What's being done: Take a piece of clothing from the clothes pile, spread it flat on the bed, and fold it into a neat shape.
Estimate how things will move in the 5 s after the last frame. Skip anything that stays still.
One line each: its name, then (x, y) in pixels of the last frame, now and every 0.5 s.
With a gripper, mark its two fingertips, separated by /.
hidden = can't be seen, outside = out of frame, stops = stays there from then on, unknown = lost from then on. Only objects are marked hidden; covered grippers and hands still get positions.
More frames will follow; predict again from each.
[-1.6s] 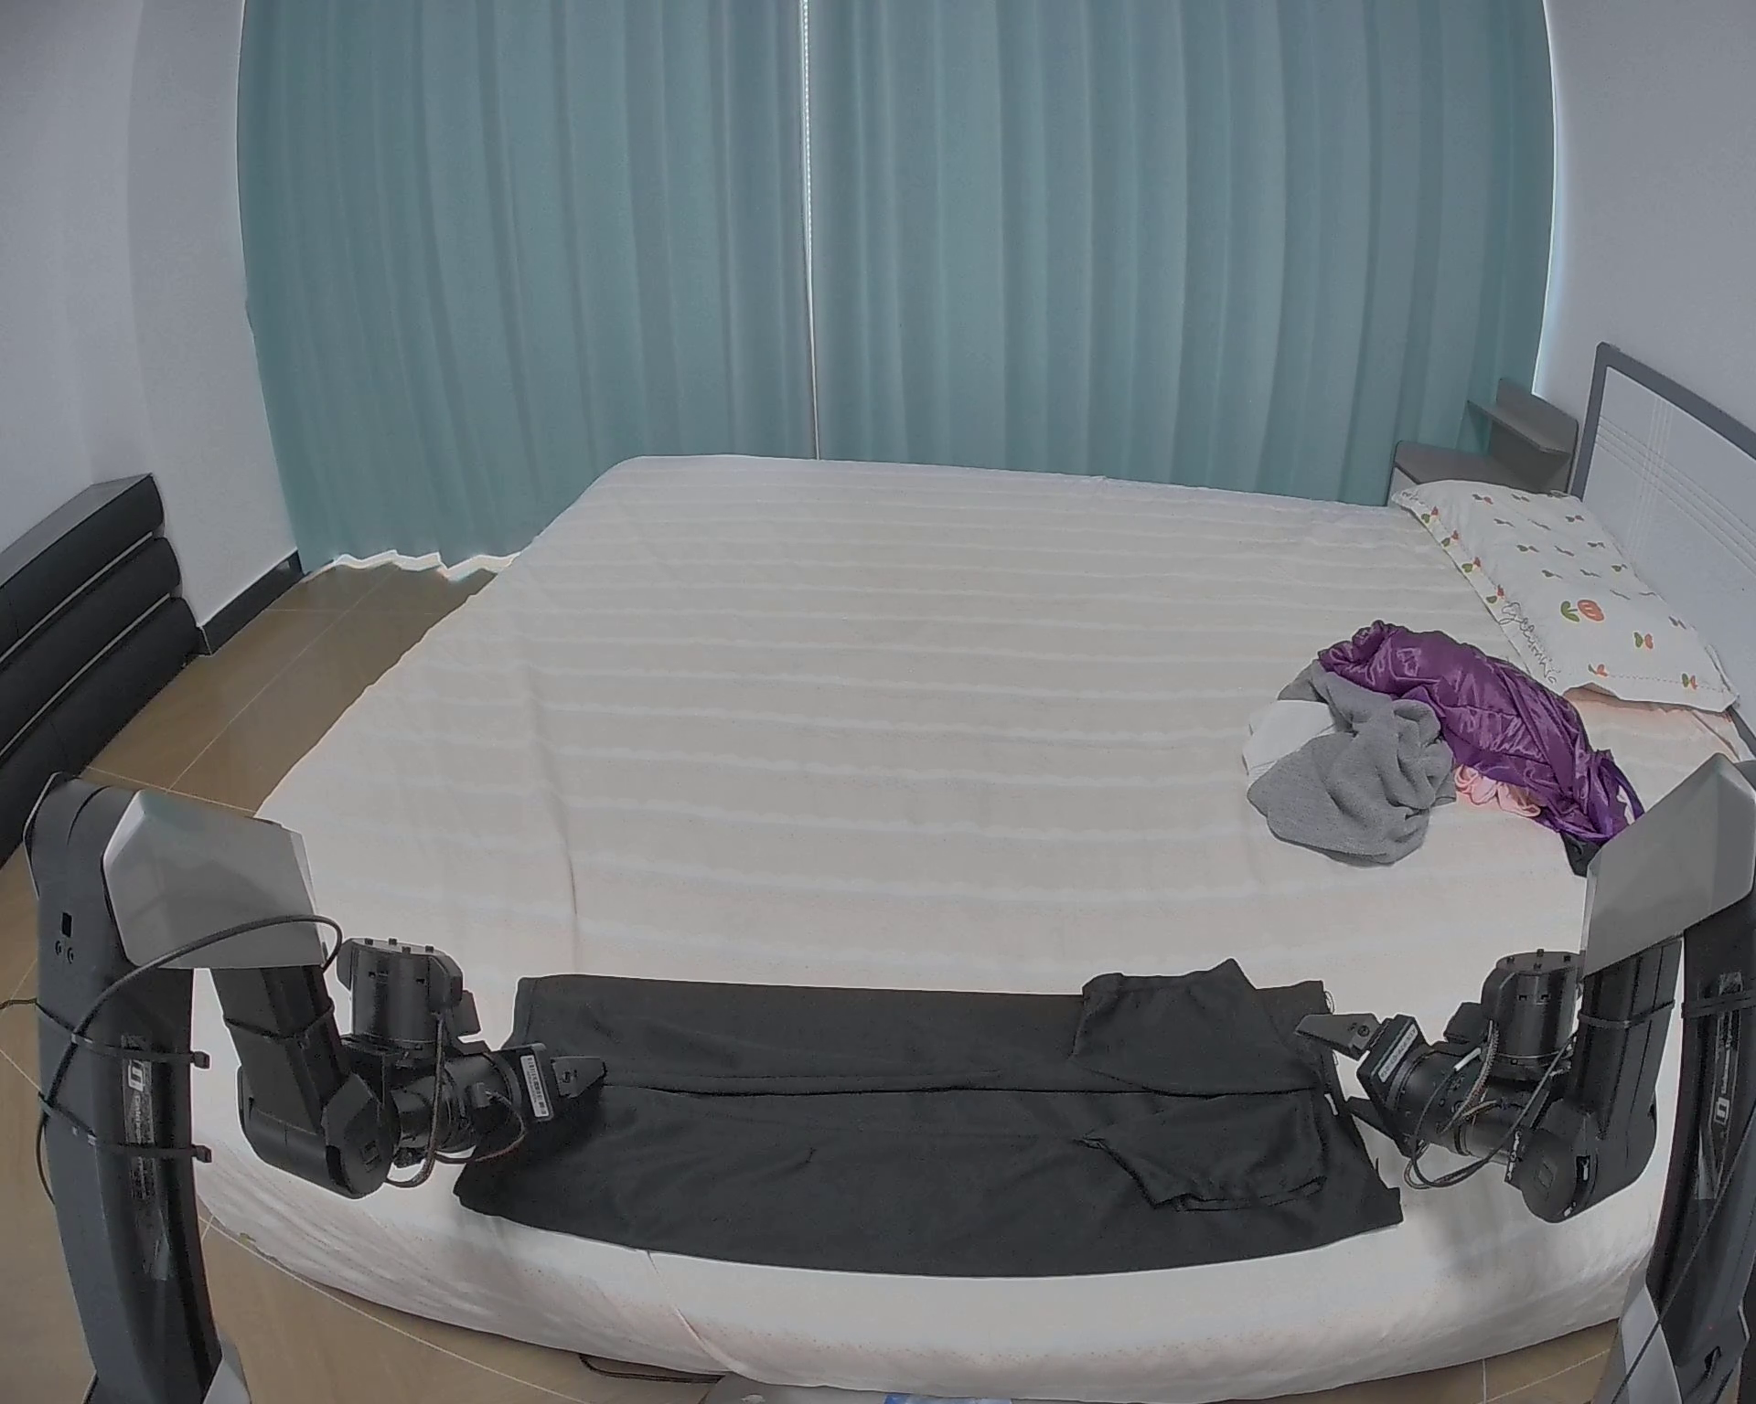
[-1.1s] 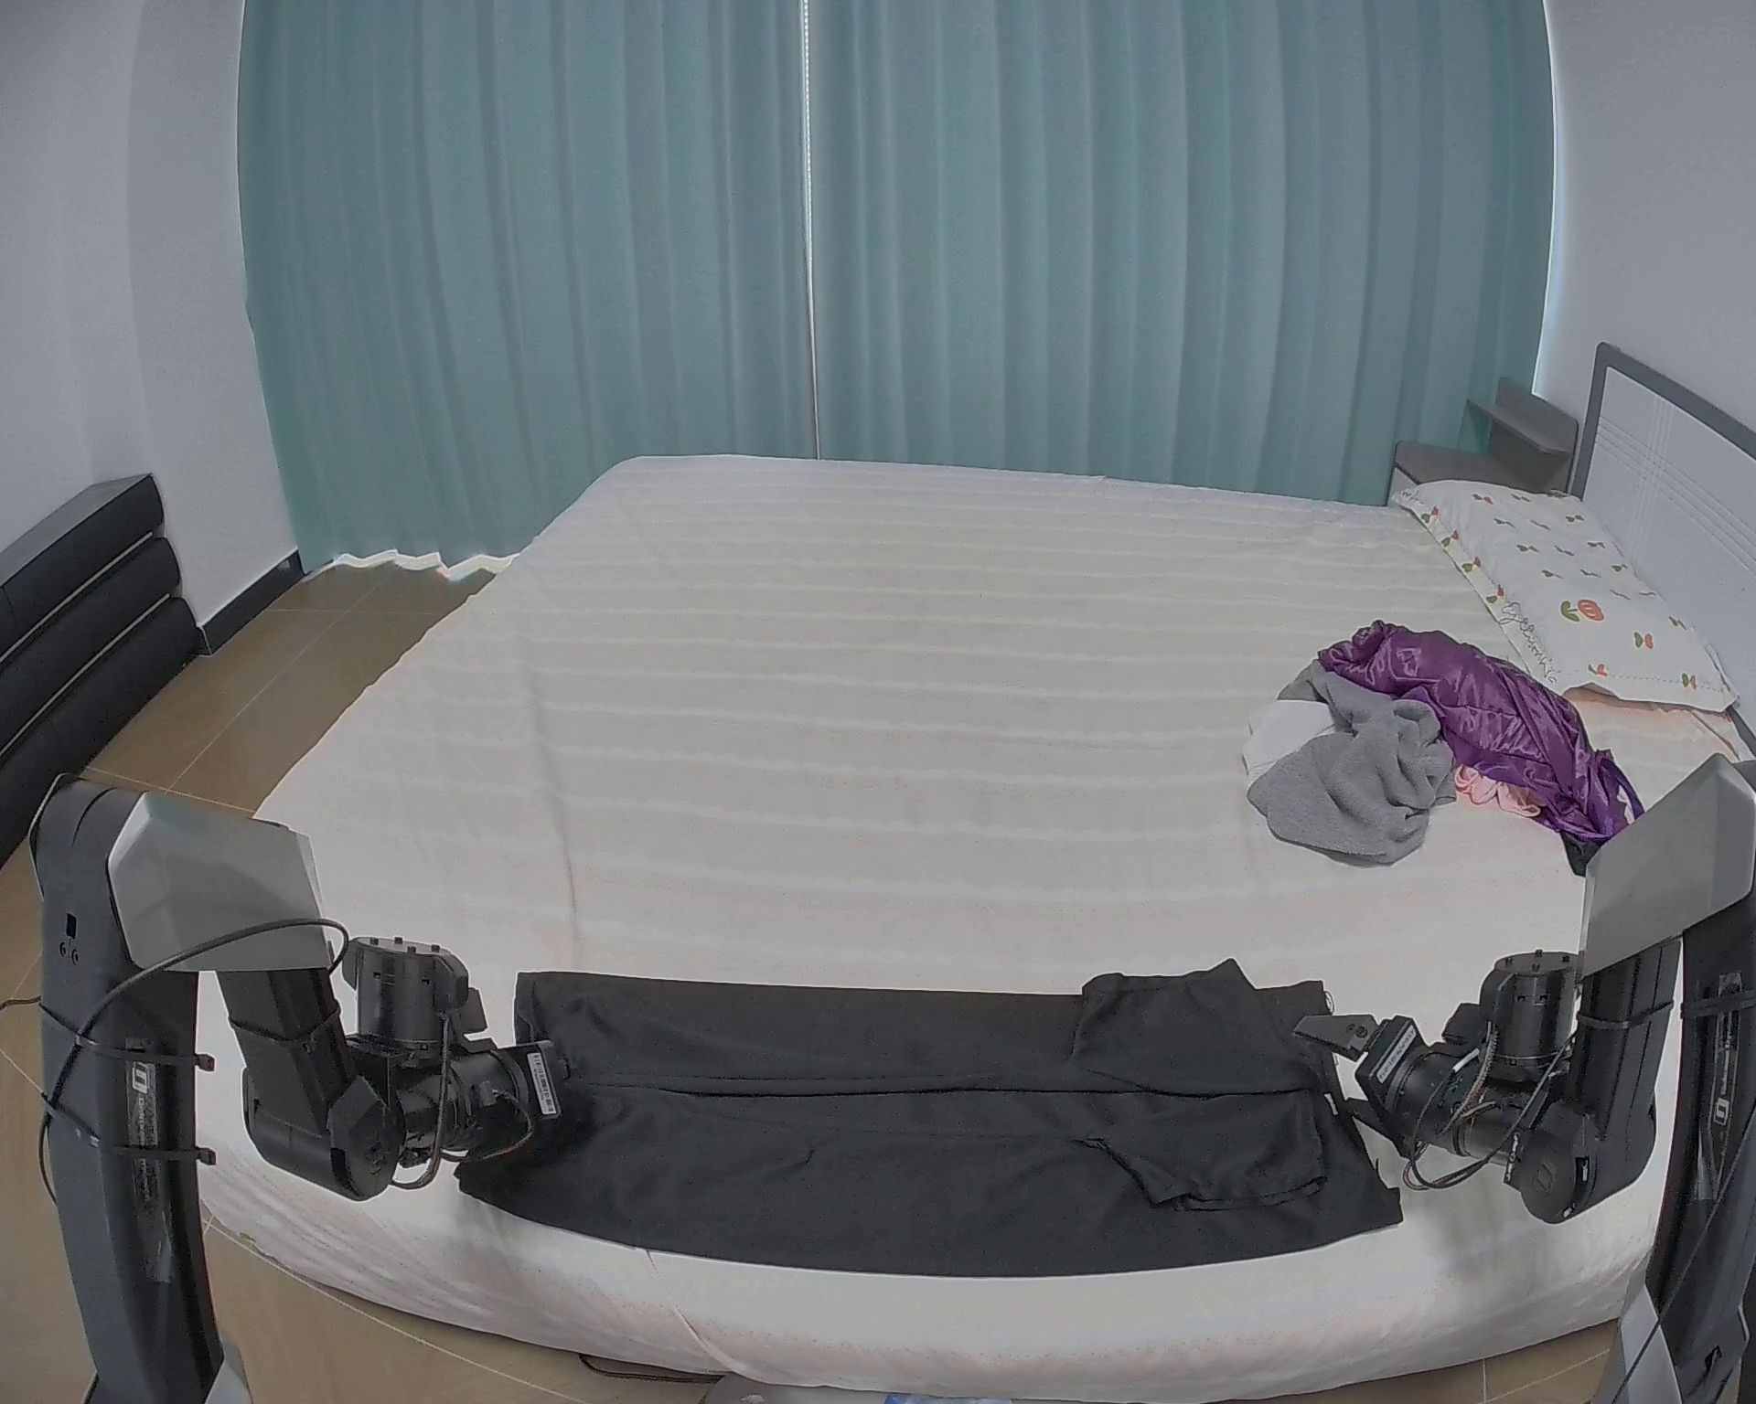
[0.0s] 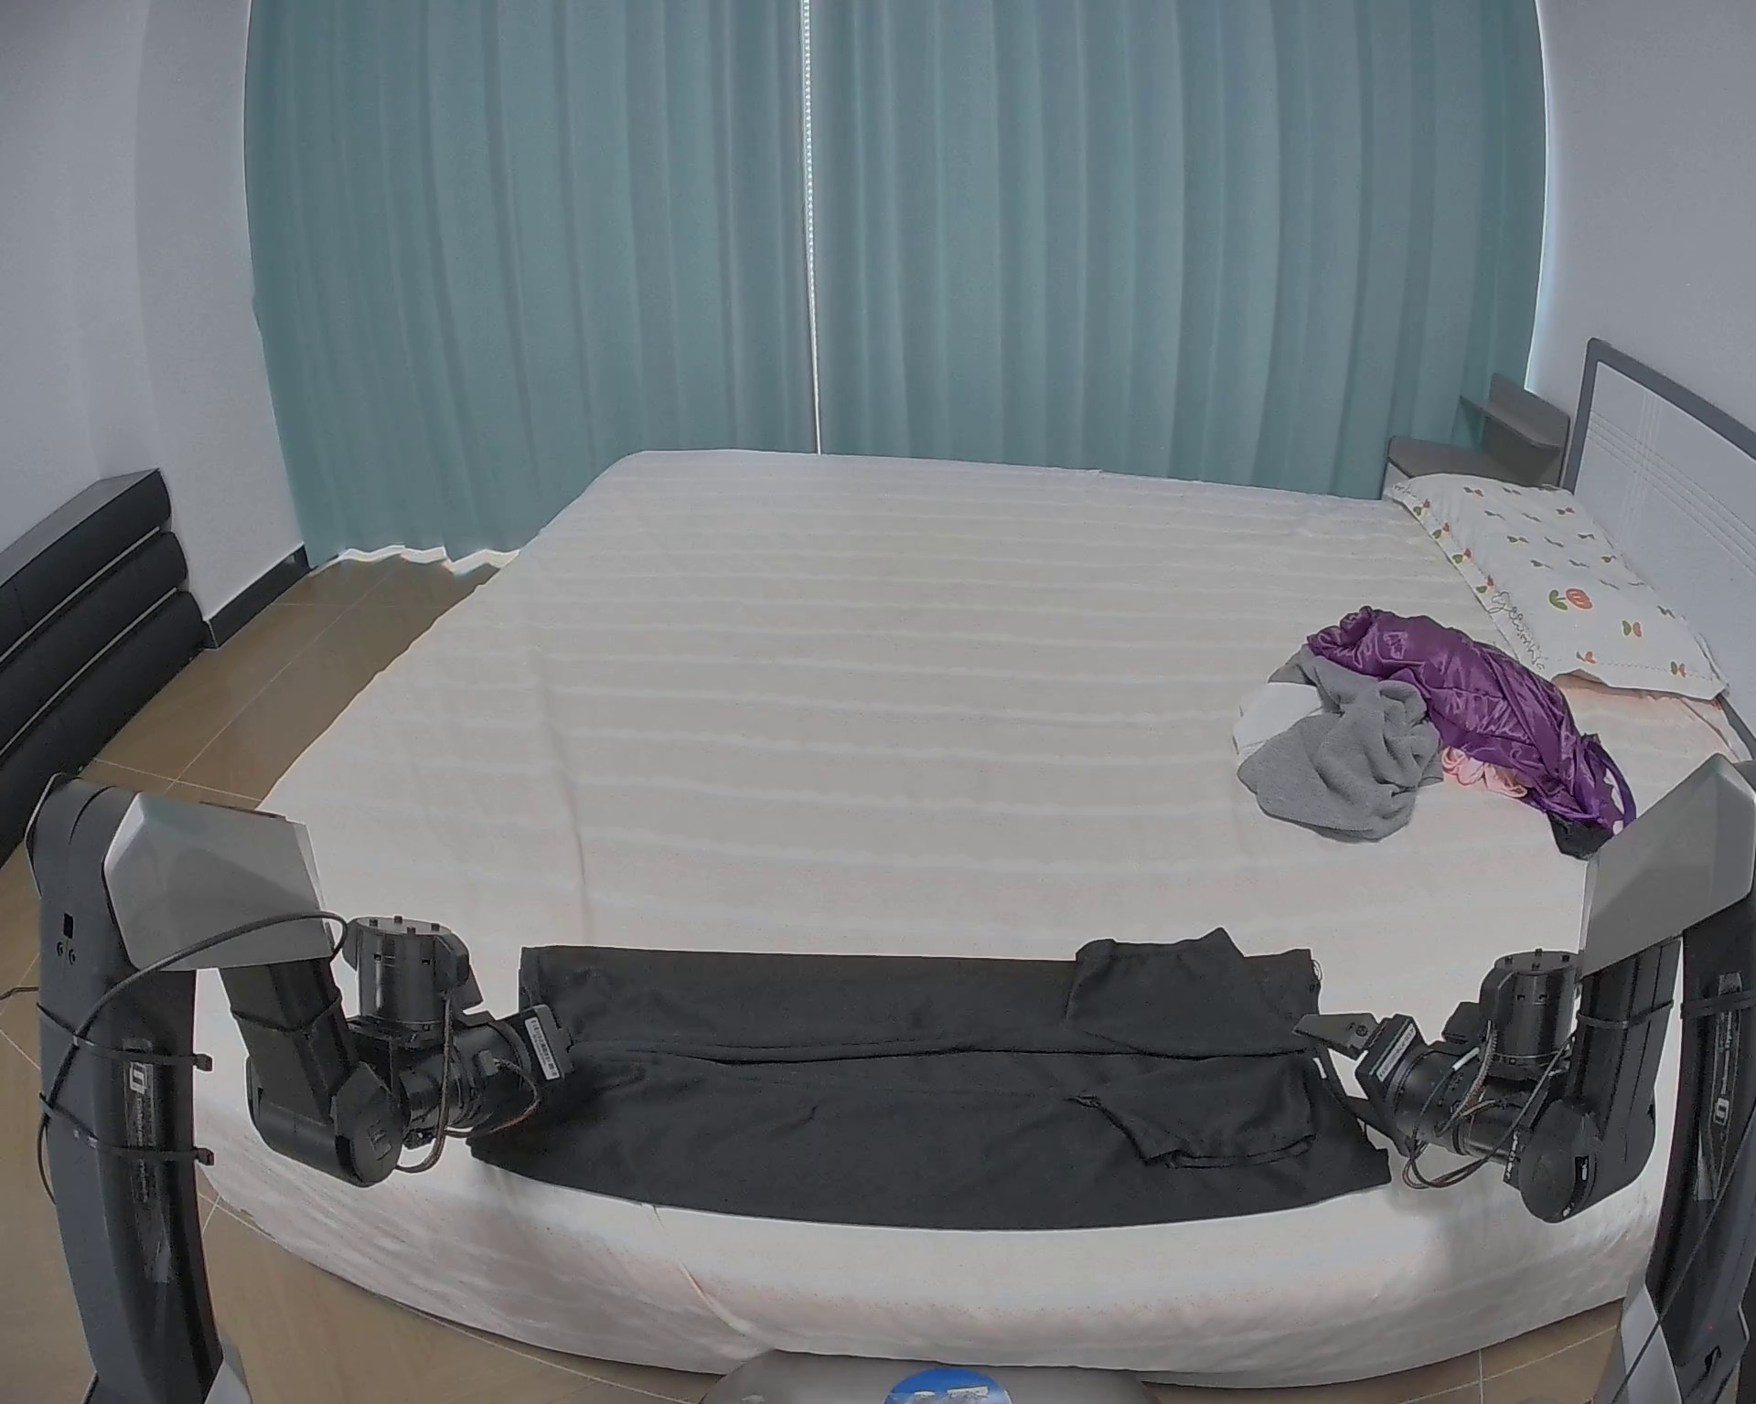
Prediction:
black garment: (938, 1083) (909, 1082) (879, 1081) (829, 1086) (763, 1097) (736, 1102) (733, 1100) (738, 1061) (756, 1040) (834, 1038) (948, 1037)
robot's left gripper: (554, 1037)/(561, 1034) (562, 1017)/(569, 1015) (571, 979)/(579, 976) (637, 963)/(646, 961) (746, 968)/(755, 967) (785, 1020)/(831, 1015) (689, 1054)/(807, 1018) (601, 1052)/(688, 985) (581, 1023)/(653, 941) (569, 1021)/(633, 935) (572, 1031)/(637, 946)
robot's right gripper: (1303, 1028)/(1350, 1101) (1303, 1027)/(1350, 1101) (1303, 1027)/(1350, 1101) (1302, 1028)/(1349, 1102) (1300, 1032)/(1348, 1105) (1297, 1037)/(1346, 1108) (1298, 1038)/(1347, 1110) (1298, 1040)/(1347, 1112) (1299, 1039)/(1348, 1111) (1302, 1029)/(1350, 1102) (1210, 1029)/(1284, 1085)

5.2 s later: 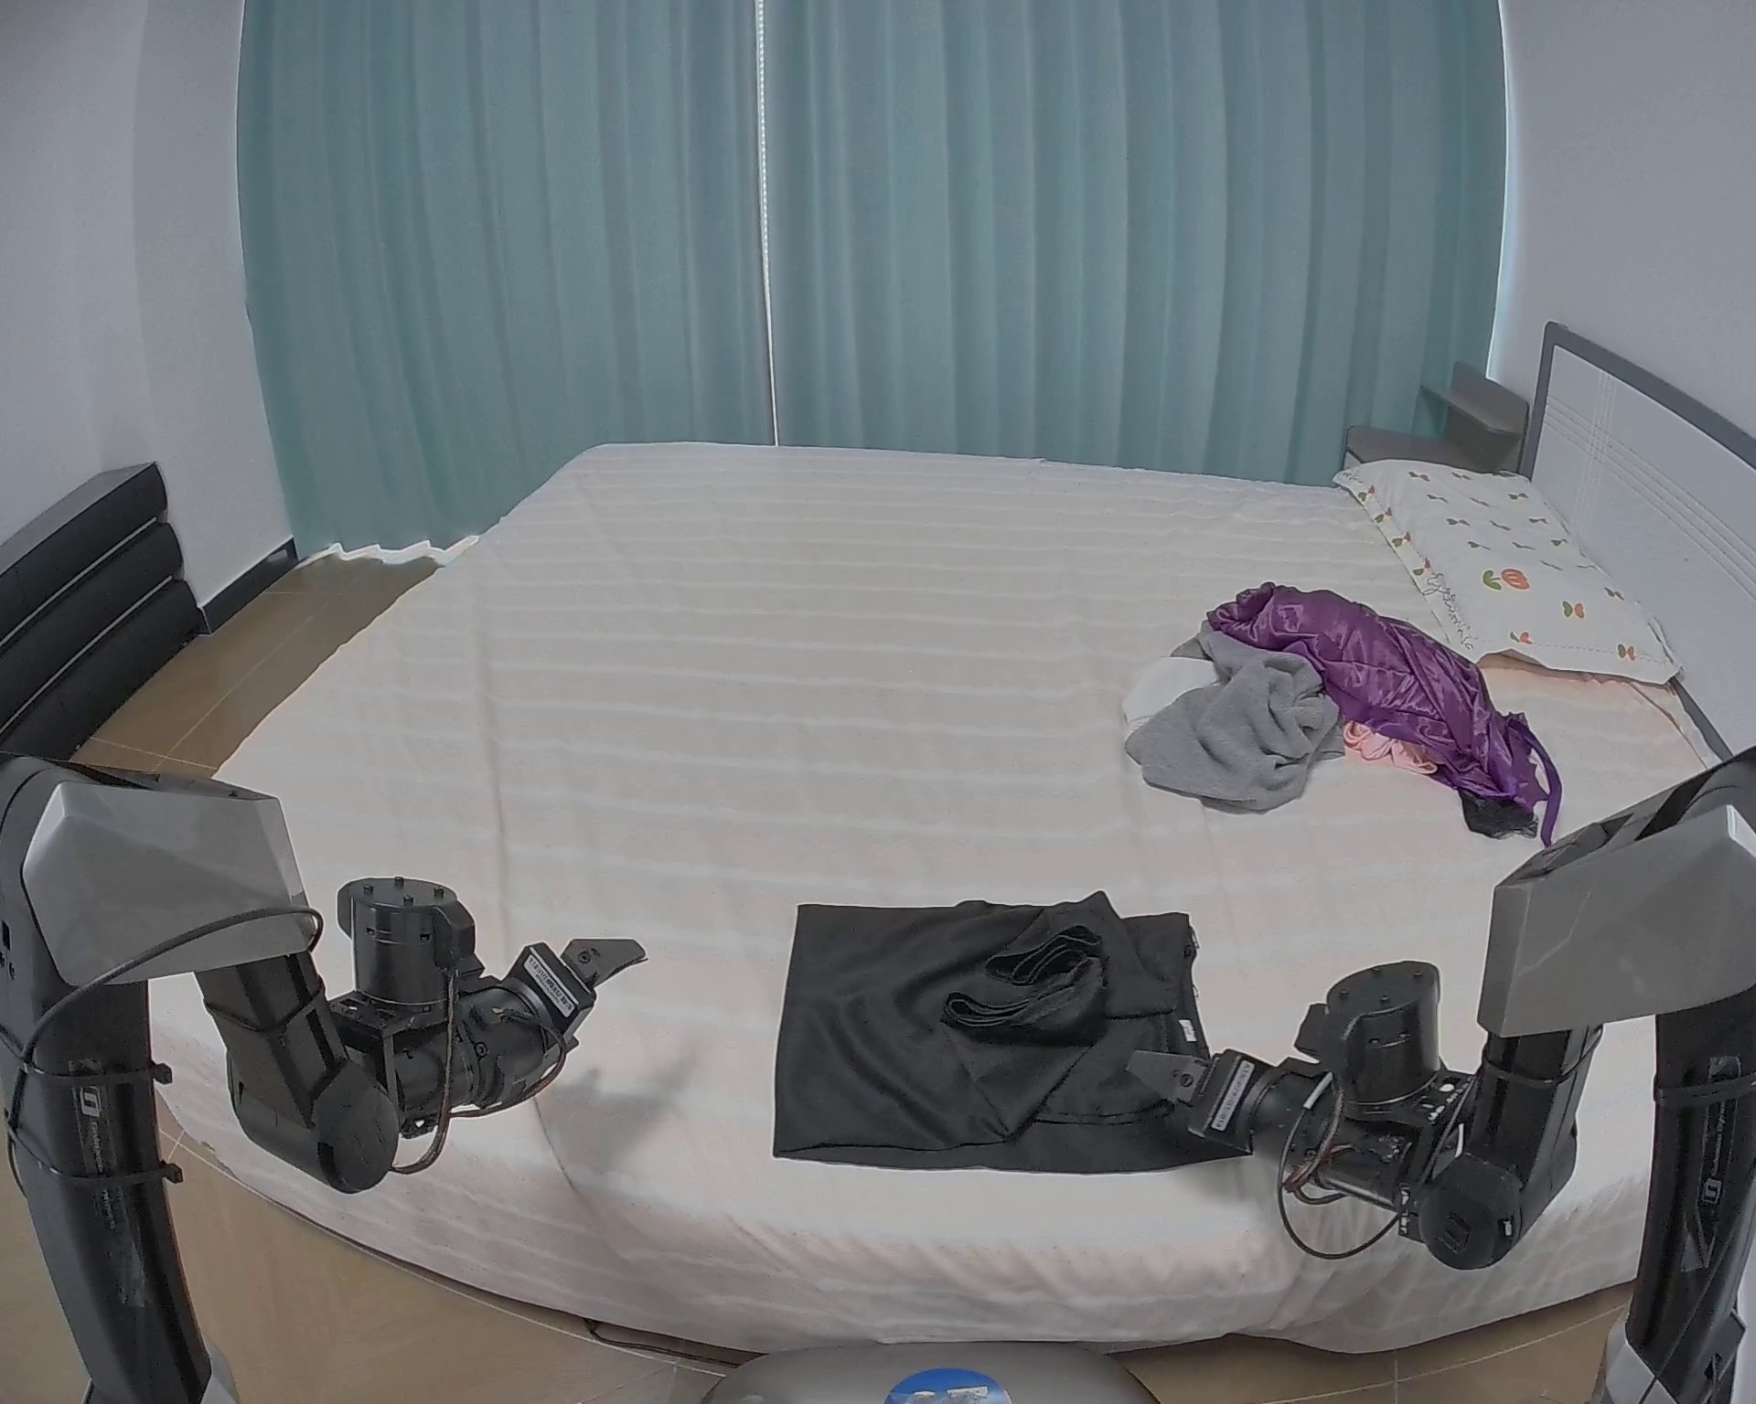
black garment: (993, 1037) (1076, 1045) stops
robot's right gripper: (1143, 1058)/(1235, 1096) (1059, 1049)/(1174, 1066) (1028, 1007)/(1144, 1023) (1168, 1037)/(1175, 1038) (1262, 1047)/(1268, 1048) (1264, 1018)/(1363, 1028) (1137, 936)/(1234, 984) (1049, 980)/(1148, 1029) (1166, 876)/(1254, 931) (1185, 862)/(1265, 921) (1240, 903)/(1244, 906)

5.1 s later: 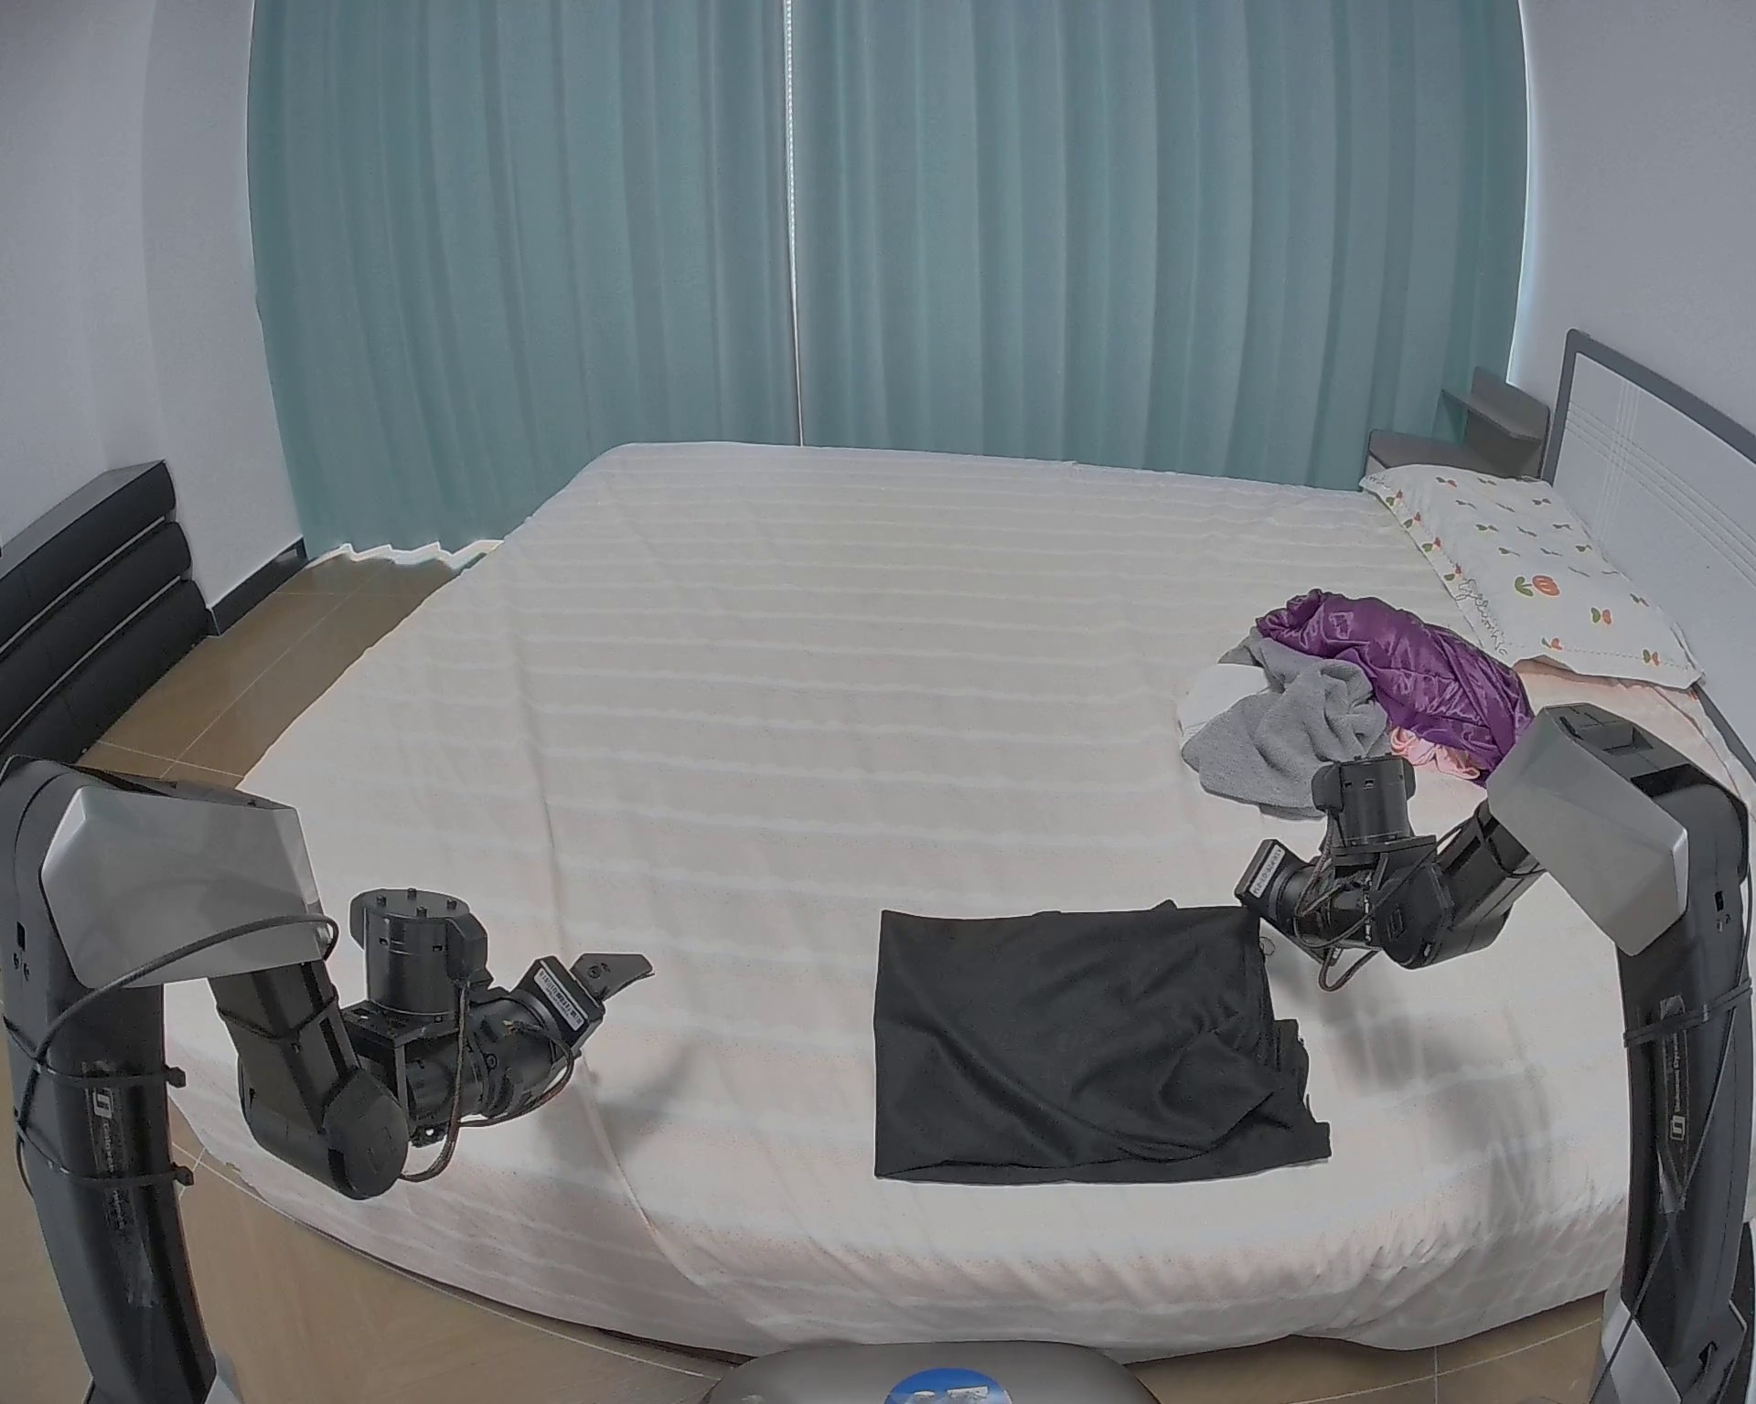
black garment: (1087, 1045) (1087, 1045) (1079, 1047) (1044, 1056) (1010, 1065) stops
robot's left gripper: (576, 1044)/(644, 963) (576, 1044)/(644, 963) (575, 1043)/(643, 962) (589, 1057)/(663, 978) (672, 1005)/(761, 938) (768, 946)/(864, 889) (786, 951)/(881, 899) (812, 928)/(817, 924) (798, 925)/(804, 922) stops
robot's right gripper: (1246, 902)/(1250, 905) (1253, 883)/(1271, 898) (1242, 875)/(1300, 952) (1241, 906)/(1291, 989) (1234, 912)/(1285, 994) (1229, 919)/(1281, 999) (1225, 926)/(1278, 1006) (1216, 914)/(1271, 991) (1167, 885)/(1226, 958) (1134, 854)/(1189, 922) (1128, 892)/(1177, 941)

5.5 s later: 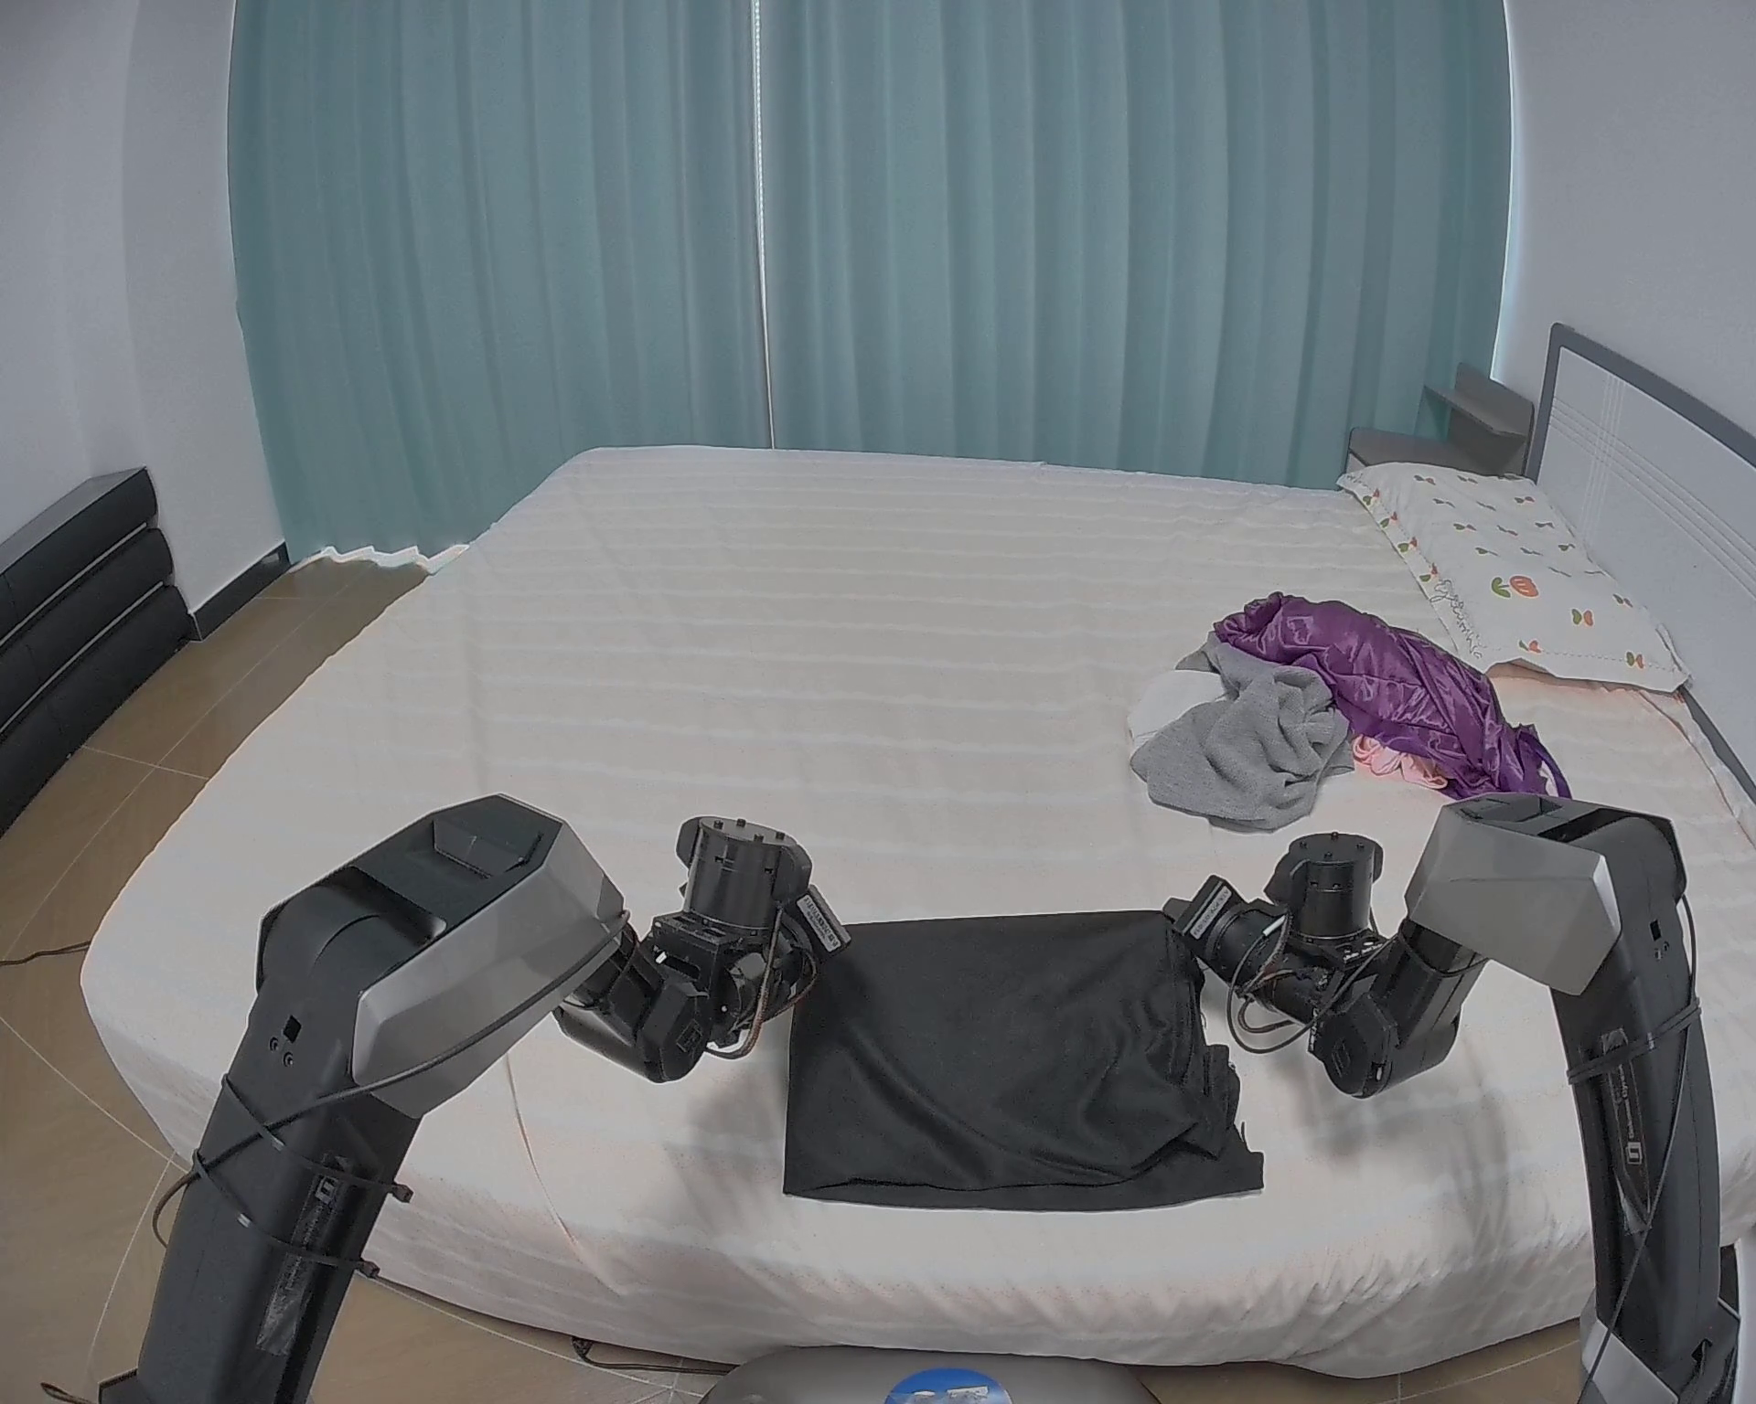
robot's left gripper: (796, 927)/(802, 923) (795, 933)/(807, 926) (748, 946)/(830, 873) (698, 937)/(773, 855) (696, 933)/(771, 850) (696, 932)/(771, 849) (696, 933)/(771, 850) (696, 934)/(771, 852) (694, 939)/(769, 856) (694, 938)/(770, 856) (695, 949)/(776, 871)
robot's right gripper: (1173, 907)/(1176, 911) (1176, 902)/(1189, 916) (1168, 897)/(1224, 962) (1167, 1036)/(1231, 1072) (1176, 1088)/(1206, 1100) (1215, 1101)/(1219, 1102) (1233, 1111)/(1249, 1113) (1174, 947)/(1236, 986) (1120, 890)/(1183, 935) (1159, 923)/(1163, 926) (1178, 918)/(1182, 920)

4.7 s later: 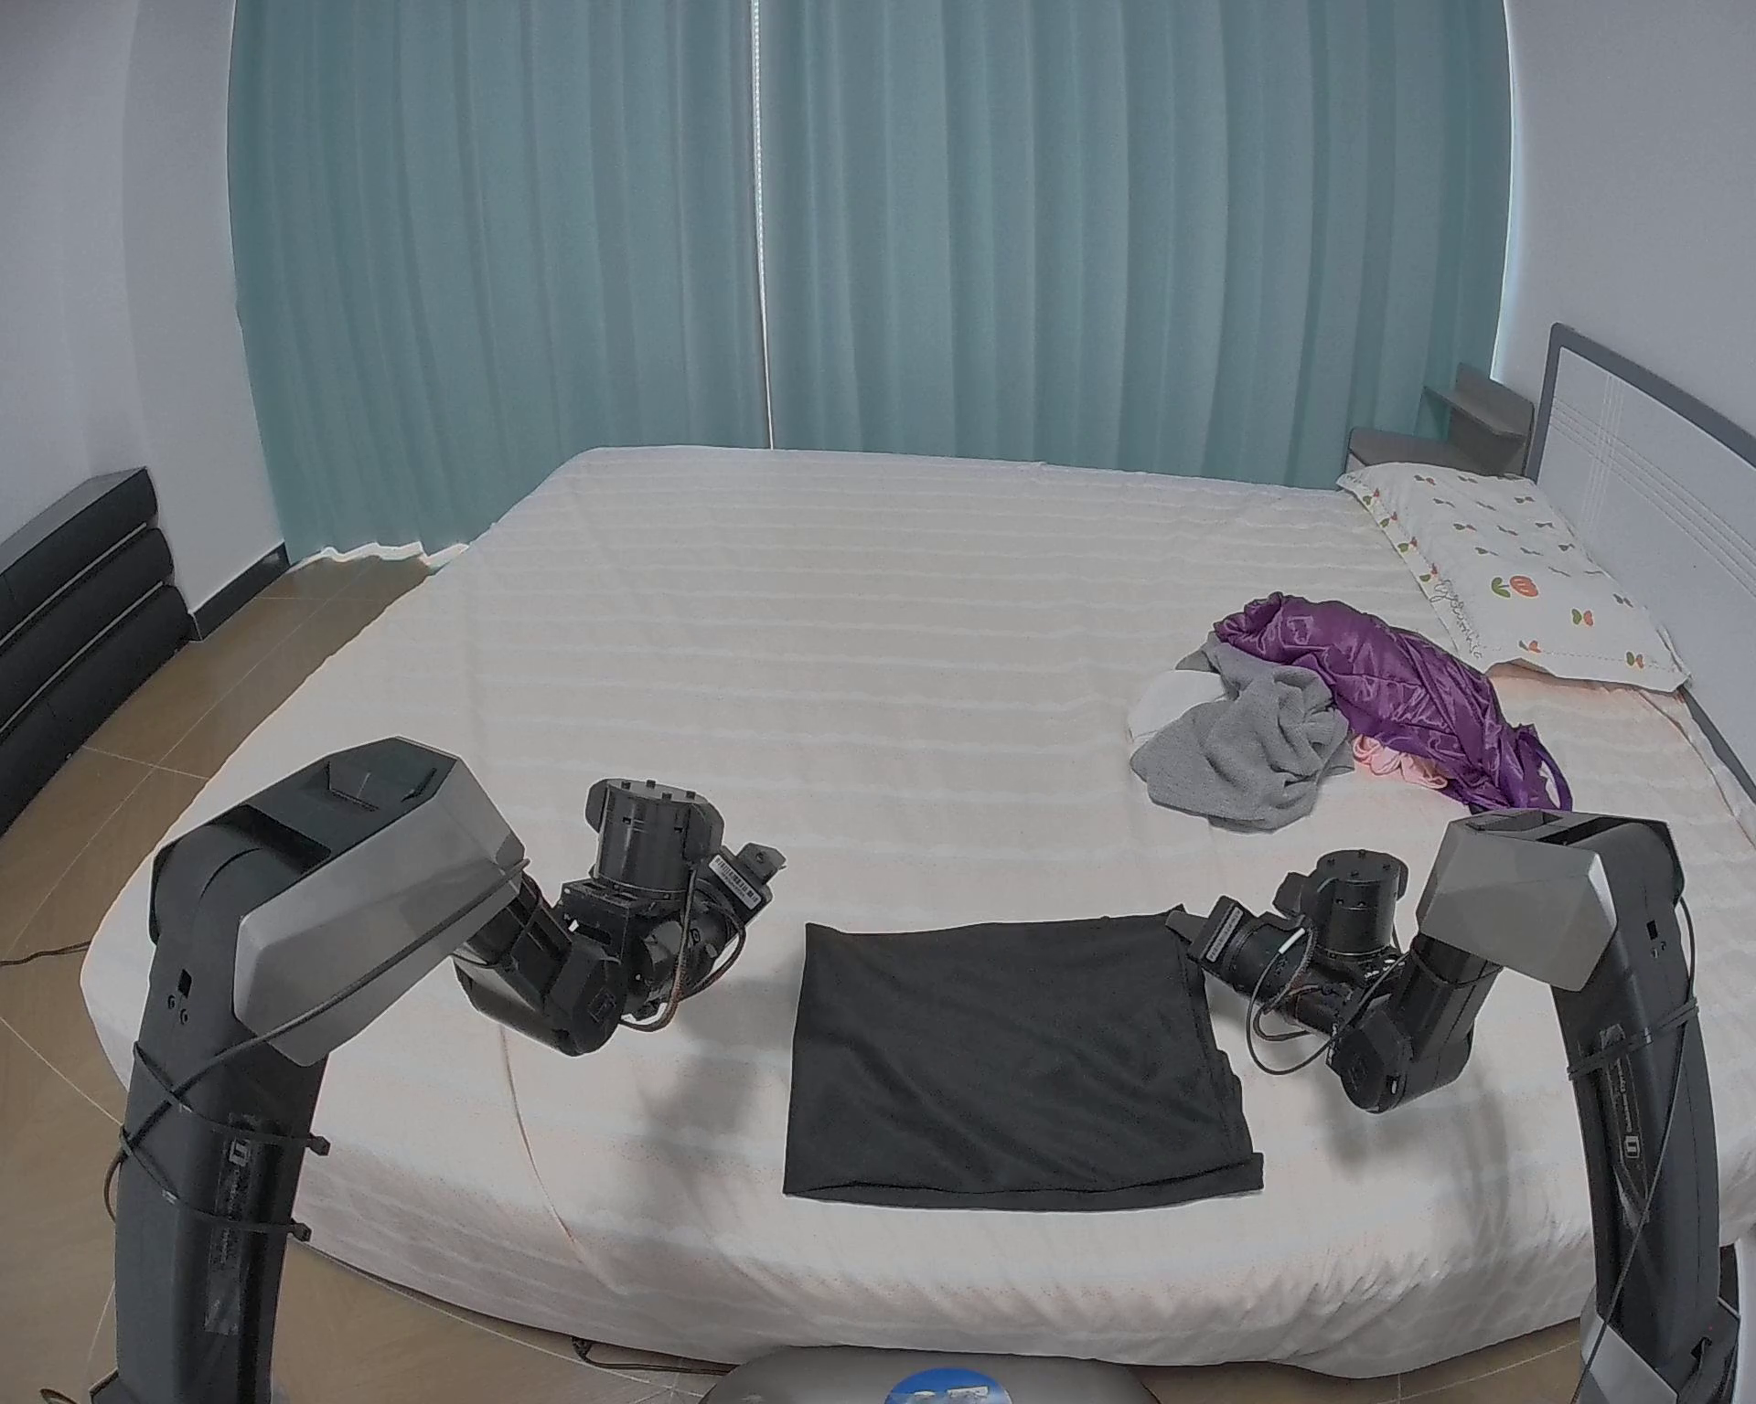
robot's left gripper: (696, 940)/(773, 858) (695, 951)/(776, 874) (744, 946)/(833, 878) (782, 950)/(878, 895) (795, 956)/(890, 901) (796, 955)/(886, 902) (821, 922)/(827, 919) (817, 920)/(822, 916) (774, 951)/(861, 891) (719, 998)/(804, 918) (686, 1034)/(767, 943)
robot's right gripper: (1173, 920)/(1177, 923) (1182, 915)/(1186, 917) (1189, 912)/(1193, 915) (1187, 914)/(1191, 917) (1187, 913)/(1190, 916) (1187, 913)/(1191, 916) (1190, 910)/(1193, 914) (1191, 908)/(1195, 911) (1165, 880)/(1222, 936) (1211, 894)/(1266, 967) (1214, 1016)/(1275, 1074)

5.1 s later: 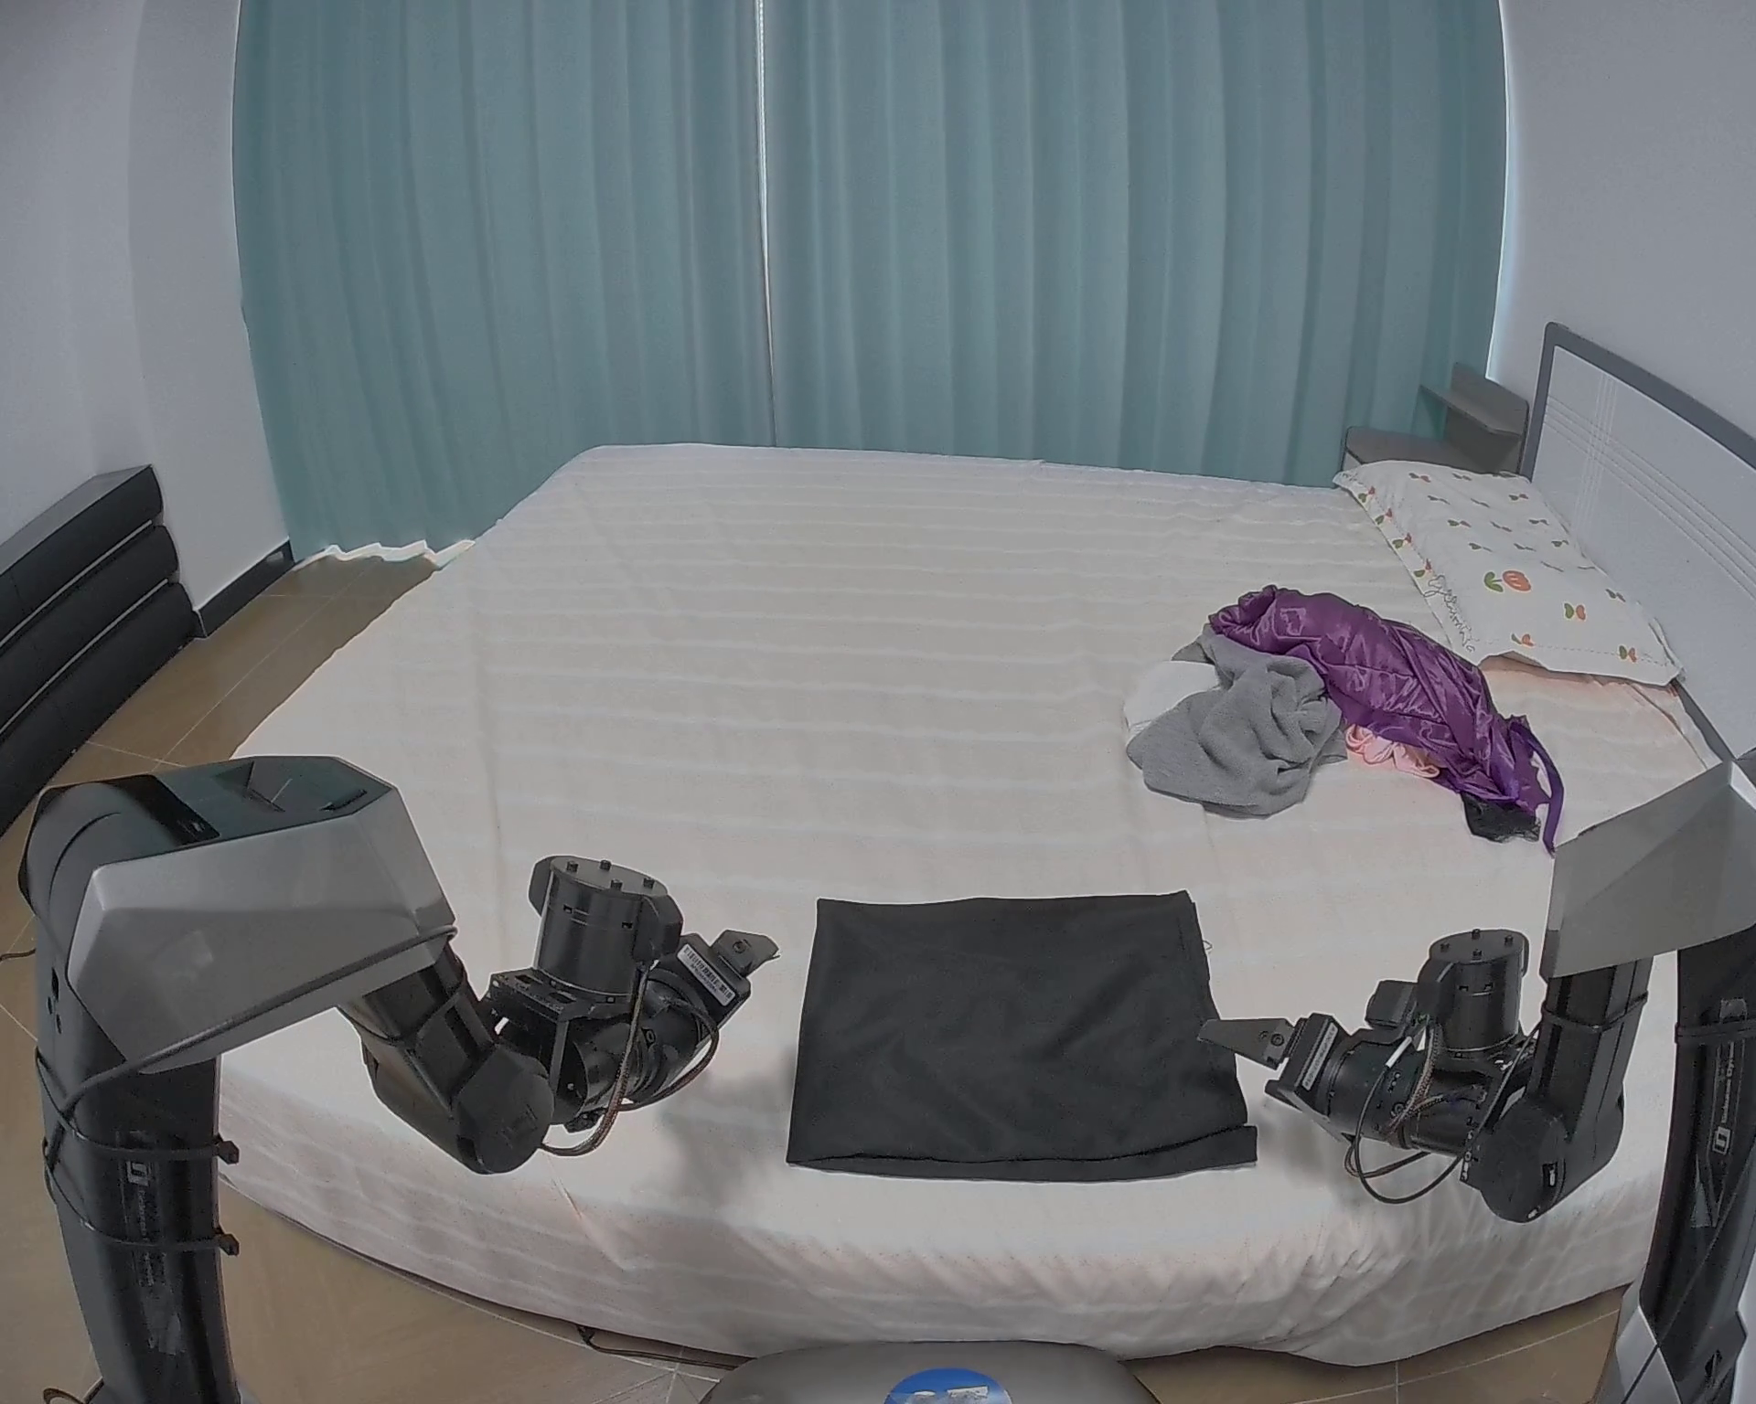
black garment: (1013, 1037) (1013, 1025) (1014, 1023) (1021, 1026) (1020, 1018) (1011, 988) (982, 984) (911, 995) stops
robot's left gripper: (683, 1035)/(763, 944) (680, 1034)/(760, 943) (680, 1036)/(761, 945) (680, 1037)/(761, 946) (680, 1038)/(761, 948) (684, 1027)/(764, 936) (689, 1000)/(766, 908) (672, 966)/(765, 903) (689, 972)/(785, 920) (723, 945)/(729, 941) (720, 935)/(725, 932)
robot's right gripper: (1208, 1031)/(1271, 1085) (1172, 1036)/(1239, 1079) (1236, 1083)/(1240, 1085) (1234, 1087)/(1254, 1098) (1246, 996)/(1299, 1059) (1261, 958)/(1306, 1029) (1260, 955)/(1305, 1026) (1256, 960)/(1301, 1031) stops

